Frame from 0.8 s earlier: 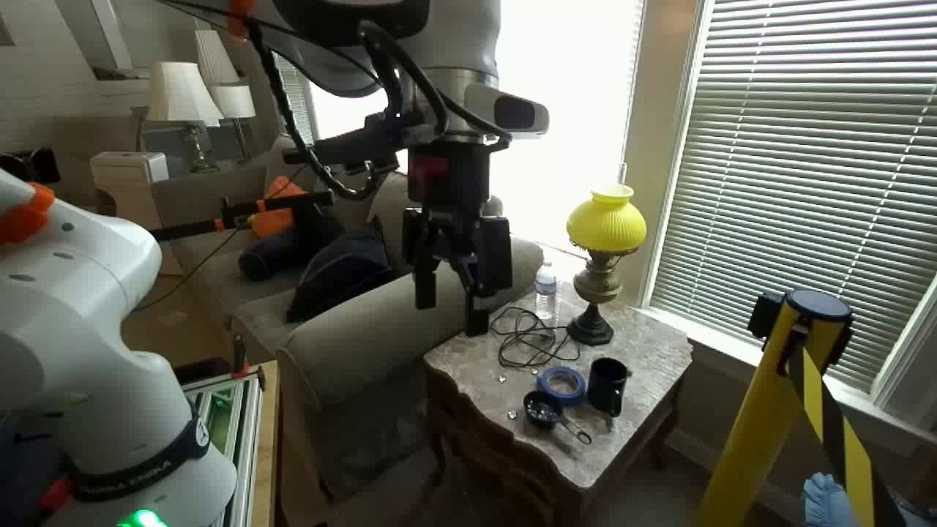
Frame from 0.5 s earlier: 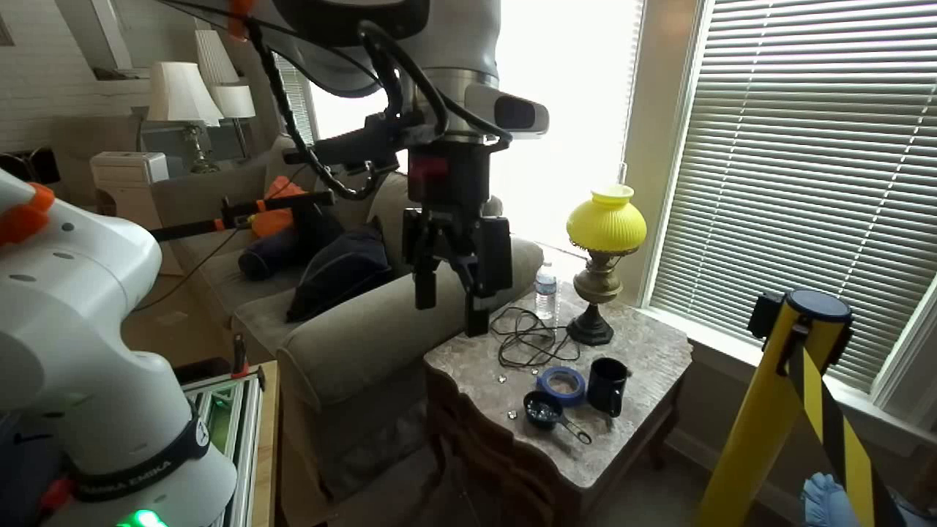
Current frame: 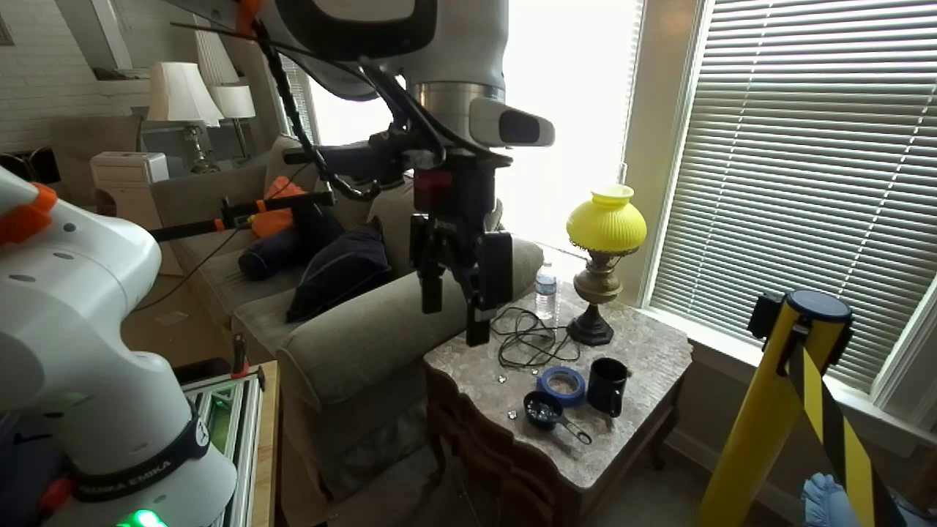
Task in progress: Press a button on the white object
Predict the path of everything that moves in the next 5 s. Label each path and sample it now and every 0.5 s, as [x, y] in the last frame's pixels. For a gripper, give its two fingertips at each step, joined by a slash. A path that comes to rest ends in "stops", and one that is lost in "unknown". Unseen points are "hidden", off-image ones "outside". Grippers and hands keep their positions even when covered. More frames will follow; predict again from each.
gripper: [478, 343]/[434, 315] [543, 426]/[524, 405] [596, 498]/[596, 497] outside outside outside outside outside outside outside outside

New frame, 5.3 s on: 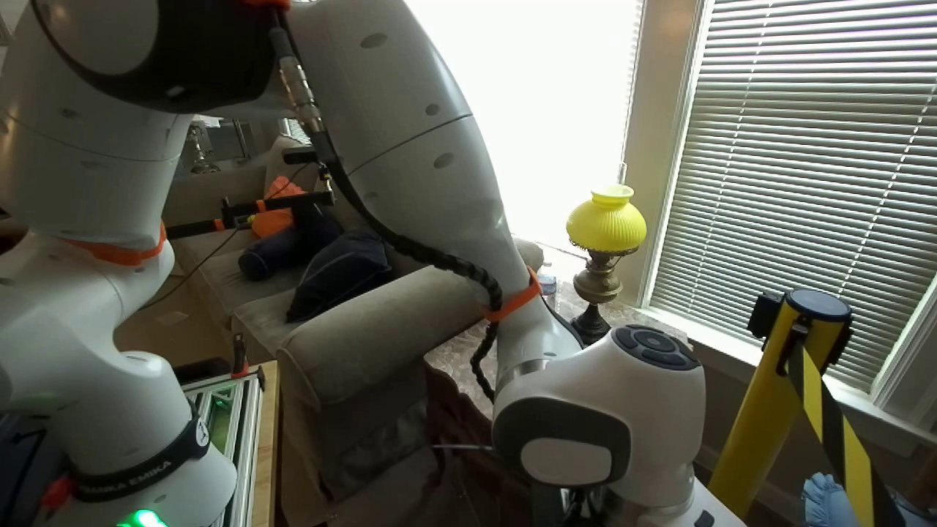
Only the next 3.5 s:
gripper: outside outside outside outside outside outside outside outside/[567, 466]

